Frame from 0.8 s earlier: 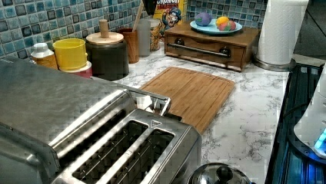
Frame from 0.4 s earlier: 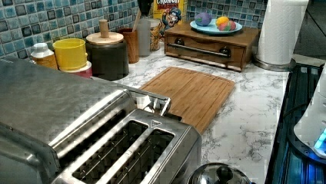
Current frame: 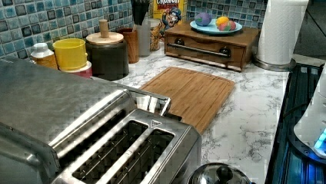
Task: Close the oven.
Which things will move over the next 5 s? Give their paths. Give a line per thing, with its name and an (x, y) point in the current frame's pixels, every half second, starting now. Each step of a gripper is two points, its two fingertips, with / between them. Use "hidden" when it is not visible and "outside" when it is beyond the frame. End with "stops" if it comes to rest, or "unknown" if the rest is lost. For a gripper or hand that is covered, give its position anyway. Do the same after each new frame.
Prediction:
toaster oven glass door: (120, 106) (120, 106) (120, 106) (120, 106) (120, 106) (120, 106) (120, 106) (120, 105) (119, 105) (118, 102) (112, 97)
black robot gripper: (138, 24)/(141, 24) (144, 49)/(147, 49) (151, 73)/(154, 74) (148, 82)/(151, 83) (145, 92)/(148, 93) (139, 93)/(142, 94) (135, 94)/(138, 95) (134, 93)/(137, 94) (134, 93)/(137, 94) (131, 91)/(134, 92) (122, 85)/(125, 86)

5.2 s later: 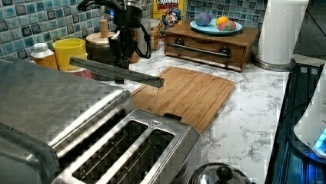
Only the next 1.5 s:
toaster oven glass door: (110, 95) (101, 92) (96, 92) (90, 92)
black robot gripper: (118, 83)/(121, 83) (107, 74)/(111, 75) (98, 72)/(102, 73) (89, 71)/(93, 71)

